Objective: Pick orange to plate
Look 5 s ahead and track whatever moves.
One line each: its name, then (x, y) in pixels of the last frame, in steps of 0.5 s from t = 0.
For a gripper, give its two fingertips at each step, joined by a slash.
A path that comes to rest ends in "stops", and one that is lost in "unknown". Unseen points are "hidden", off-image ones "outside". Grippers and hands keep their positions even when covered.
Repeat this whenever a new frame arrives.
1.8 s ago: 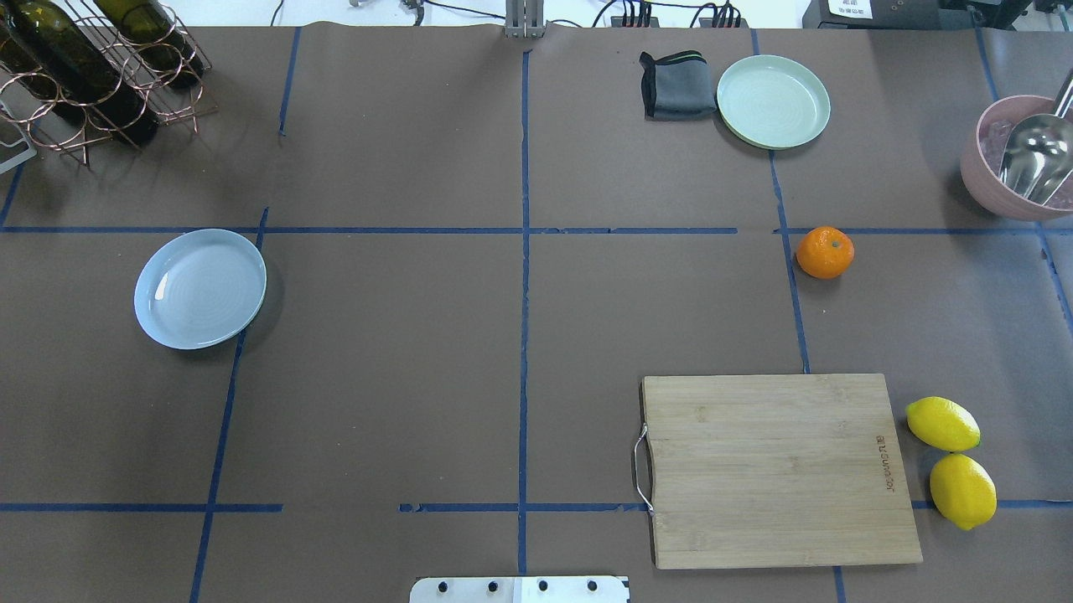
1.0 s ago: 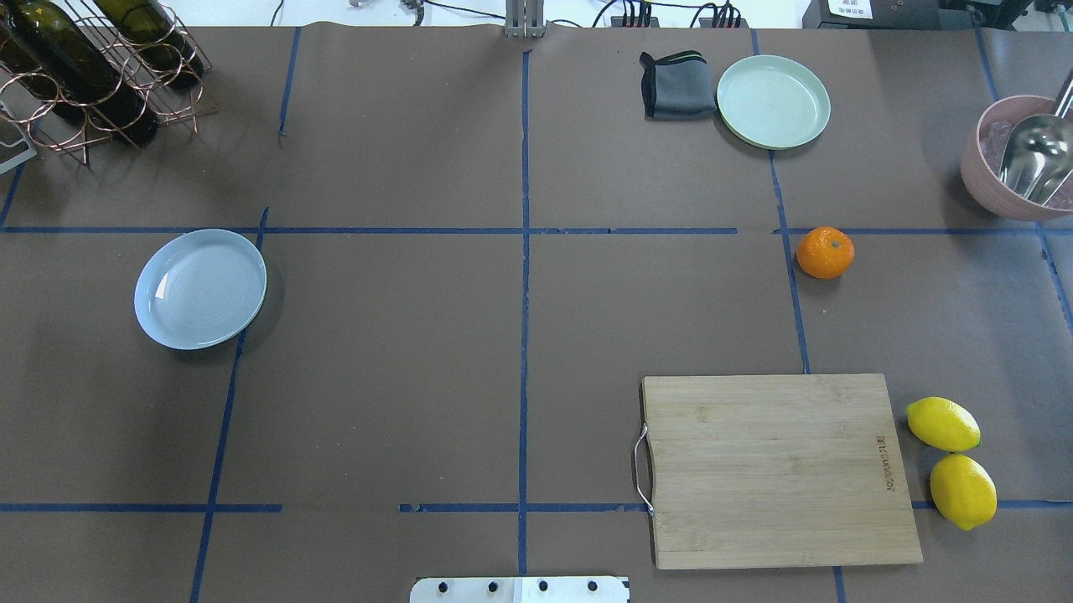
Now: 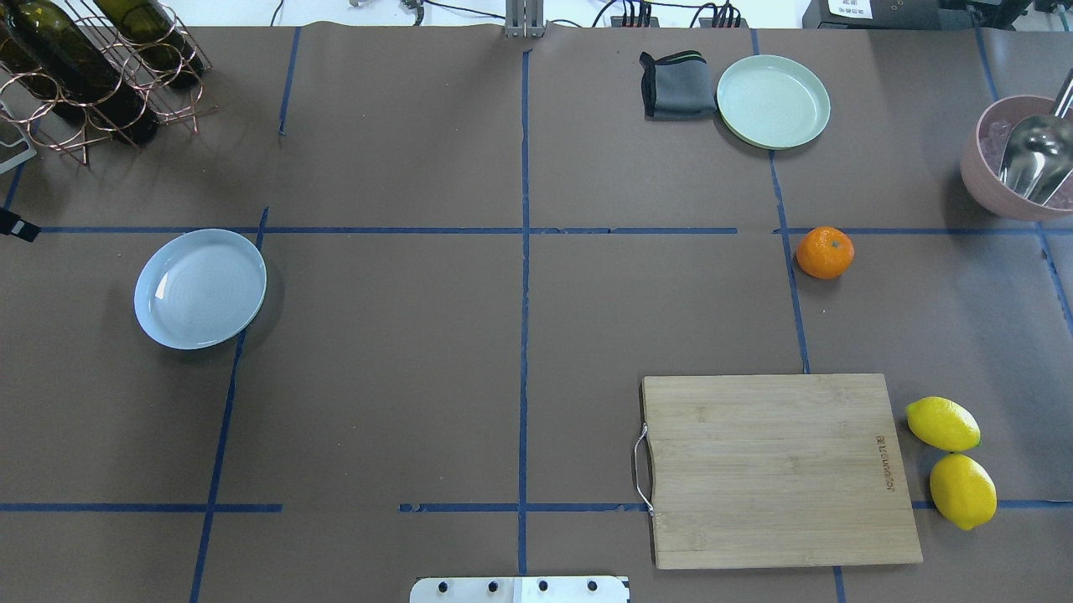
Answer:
light blue plate: (201, 288) (201, 288) (201, 288) (201, 288) (194, 275) (186, 261) (179, 246) (276, 181) (366, 200) (495, 262) (525, 280)
robot's left gripper: (7, 224)/(51, 243) (78, 255)/(128, 261) (114, 275)/(159, 278) (133, 284)/(160, 286) (139, 290)/(162, 292) (146, 292)/(147, 293) (110, 257)/(111, 257) (213, 196)/(215, 196) (379, 258)/(380, 257) (452, 297)/(453, 296) (457, 302)/(464, 299)
robot's right gripper: outside outside outside outside outside outside outside (1021, 175)/outside (921, 187)/(984, 196) (870, 188)/(933, 200) (854, 195)/(917, 204)

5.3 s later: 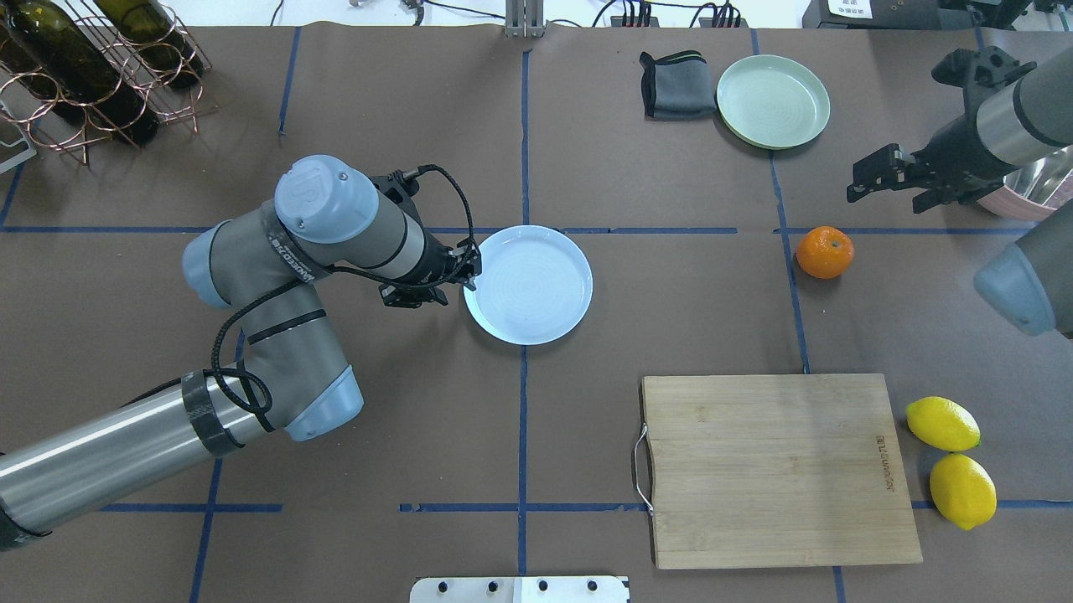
orange: (825, 253) (825, 253) (825, 253) (825, 253) (825, 253) (824, 253) (816, 253) (796, 244) (742, 224) (607, 222) (544, 255)
robot's left gripper: (418, 286)/(455, 269) (342, 237)/(400, 219) (297, 203)/(358, 189) (288, 200)/(349, 185) (284, 200)/(345, 185) (276, 194)/(338, 179) (271, 190)/(333, 175) (255, 177)/(318, 165) (167, 134)/(235, 141) (47, 136)/(109, 169) outside/(5, 152)
robot's right gripper: (842, 201)/(905, 209) (809, 229)/(871, 231) (805, 246)/(866, 246) (798, 240)/(858, 239) (796, 240)/(856, 239) (794, 241)/(852, 240) (792, 245)/(846, 244) (780, 235)/(826, 235) (701, 204)/(748, 211) (588, 207)/(635, 218) (525, 241)/(571, 248)

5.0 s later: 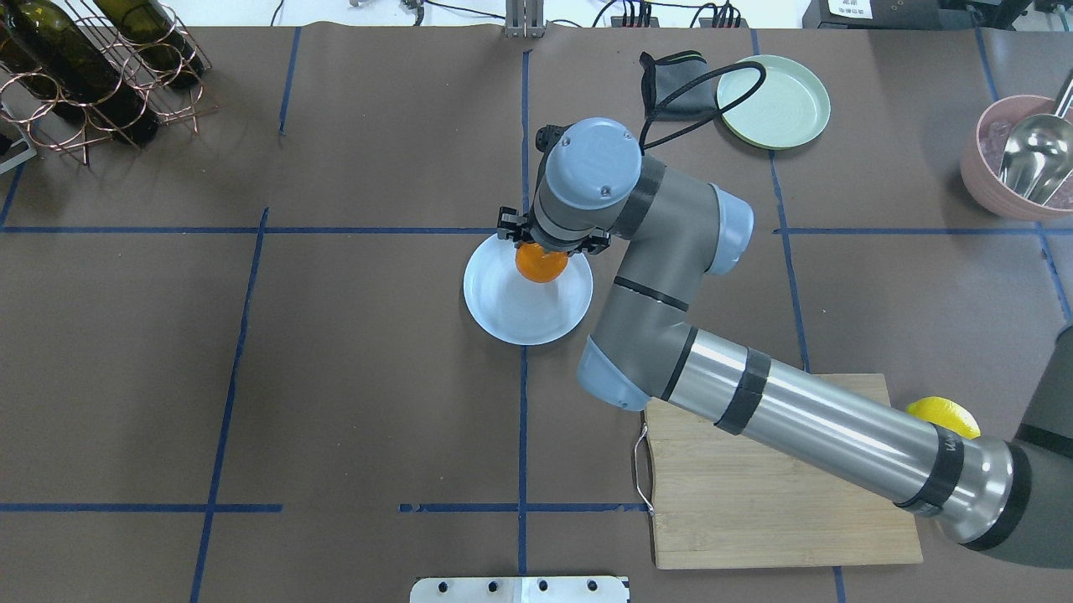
orange: (542, 256) (534, 261) (527, 266) stops
robot's left gripper: outside/(4, 152) outside outside outside outside outside outside stops
robot's right gripper: (524, 242)/(570, 249) (508, 262)/(554, 267) (499, 246)/(561, 254) (592, 191)/(662, 198) (788, 161)/(861, 155) (950, 156)/(1021, 143) outside outside outside stops

